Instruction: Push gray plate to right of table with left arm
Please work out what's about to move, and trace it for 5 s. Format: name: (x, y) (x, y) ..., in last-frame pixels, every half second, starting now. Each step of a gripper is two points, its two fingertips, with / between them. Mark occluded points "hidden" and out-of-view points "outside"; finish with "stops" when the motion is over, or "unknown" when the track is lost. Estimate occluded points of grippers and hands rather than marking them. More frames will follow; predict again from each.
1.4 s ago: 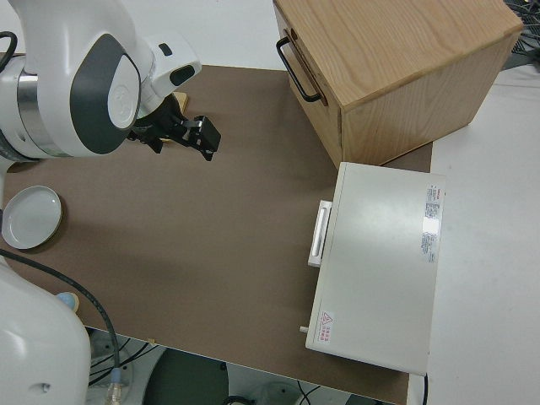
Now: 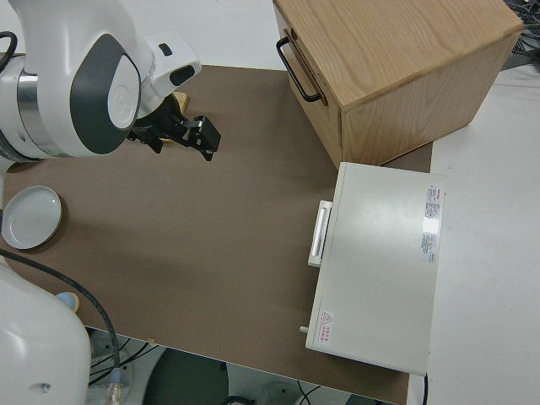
left gripper: outside outside outside outside (4, 211)/(7, 207) (4, 216)/(6, 212) (5, 223)/(7, 219) (8, 225)/(10, 222) (7, 224)/(10, 221) (7, 224)/(9, 220) (14, 225)/(17, 221)

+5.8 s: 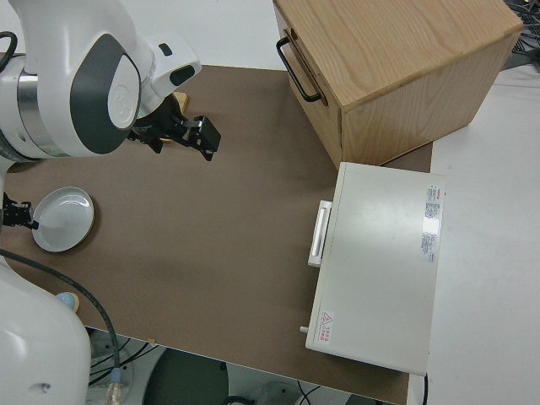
gray plate: (63, 219) (80, 221) (97, 223) (117, 226) (139, 231) (155, 232) (168, 232) stops
left gripper: (36, 228)/(39, 224) (53, 231)/(56, 227) (70, 233)/(73, 230) (90, 238)/(92, 235) (111, 245)/(114, 241) (126, 247)/(129, 244) (138, 249)/(142, 245) (130, 251)/(144, 241) (122, 252)/(147, 236) (70, 227)/(100, 211) outside

